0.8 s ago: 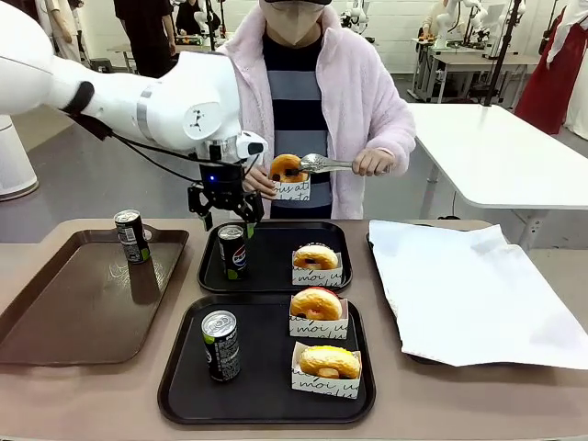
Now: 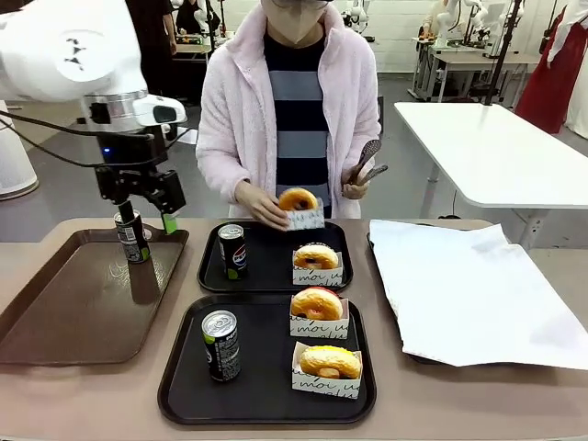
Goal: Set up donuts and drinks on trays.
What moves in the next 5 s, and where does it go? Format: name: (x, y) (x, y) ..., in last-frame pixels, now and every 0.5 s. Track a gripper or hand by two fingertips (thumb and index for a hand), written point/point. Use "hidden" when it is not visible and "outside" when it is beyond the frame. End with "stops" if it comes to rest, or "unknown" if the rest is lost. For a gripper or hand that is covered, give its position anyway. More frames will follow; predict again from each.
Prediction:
donut in paper box: (300, 210) (312, 235) stops
hand on the left: (278, 202)/(288, 217) (285, 219)/(282, 230) (242, 214)/(234, 220) outside outside outside outside outside outside outside outside
hand on the right: (348, 176)/(345, 187) (346, 179)/(343, 188) (332, 181)/(328, 190) (321, 177)/(318, 187) (320, 179)/(318, 189) (328, 180)/(327, 190) (336, 181)/(336, 190) (341, 182)/(342, 191) stops
robot's left gripper: (172, 232)/(133, 223) (173, 234)/(135, 225) (174, 222)/(135, 217) (119, 143)/(85, 166) (45, 153)/(33, 187) (42, 186)/(33, 217) (37, 186)/(29, 219) (19, 172)/(19, 212) outside outside/(0, 241) outside

